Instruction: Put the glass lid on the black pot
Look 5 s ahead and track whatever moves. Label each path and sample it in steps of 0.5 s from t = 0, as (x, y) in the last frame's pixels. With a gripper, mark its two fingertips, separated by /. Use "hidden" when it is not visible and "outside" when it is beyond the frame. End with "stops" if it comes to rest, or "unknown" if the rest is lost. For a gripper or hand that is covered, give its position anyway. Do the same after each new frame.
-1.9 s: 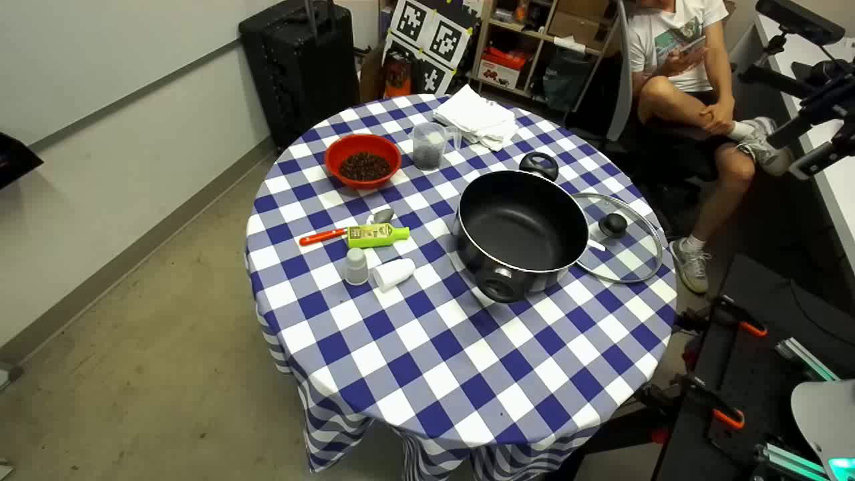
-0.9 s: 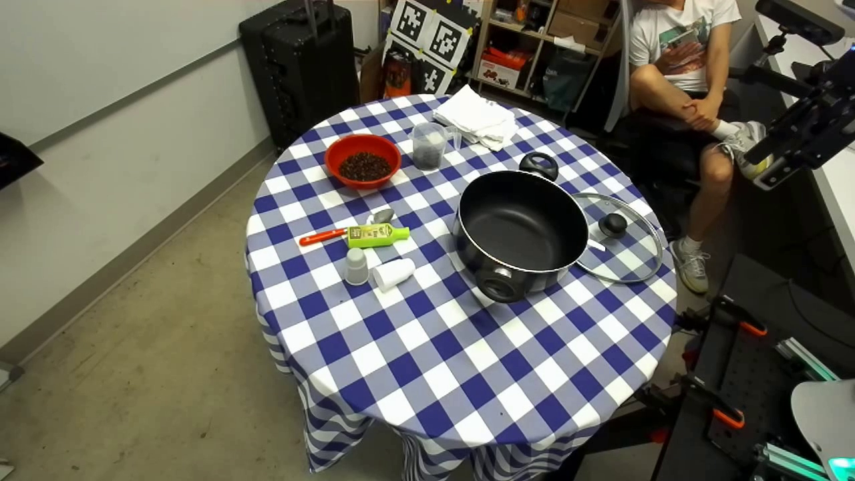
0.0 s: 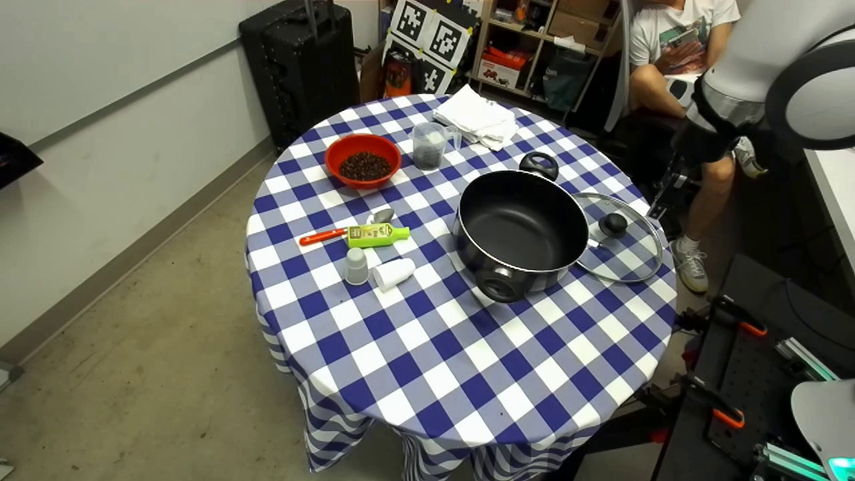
glass lid with black knob: (613, 237) (613, 237) (613, 237) (613, 237) (613, 237) (613, 237) (613, 237) (614, 233) (627, 204) (617, 158) (567, 152)
gripper: (662, 188)/(651, 216) (645, 197)/(629, 222) (632, 209)/(613, 231) (630, 223)/(611, 241) (629, 221)/(610, 238) (624, 216)/(605, 233) (616, 219)/(603, 230) (614, 217)/(603, 226) (630, 192)/(624, 203) (631, 129)/(632, 143) (570, 119)/(579, 137)

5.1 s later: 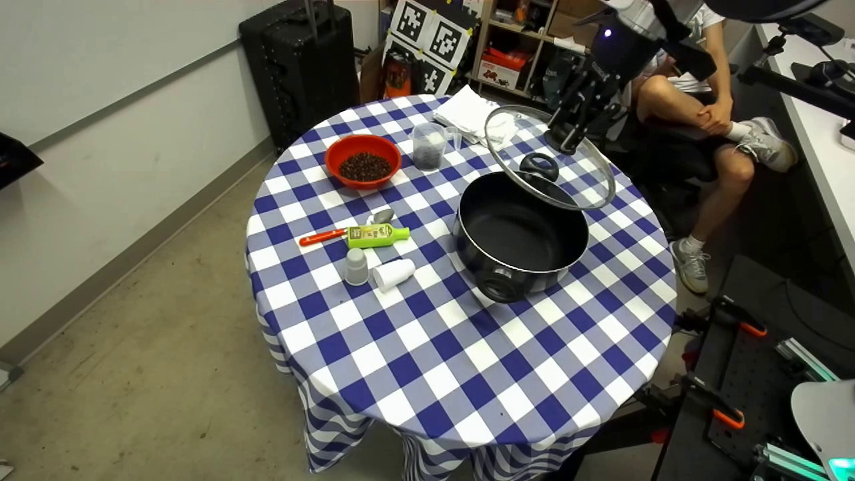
glass lid with black knob: (550, 156) (526, 189) (519, 200) (517, 203) (523, 212) (525, 215) stops
gripper: (554, 128)/(565, 146) (523, 162)/(542, 180) (517, 173)/(533, 192) (517, 175)/(527, 195) (522, 186)/(531, 206) stops

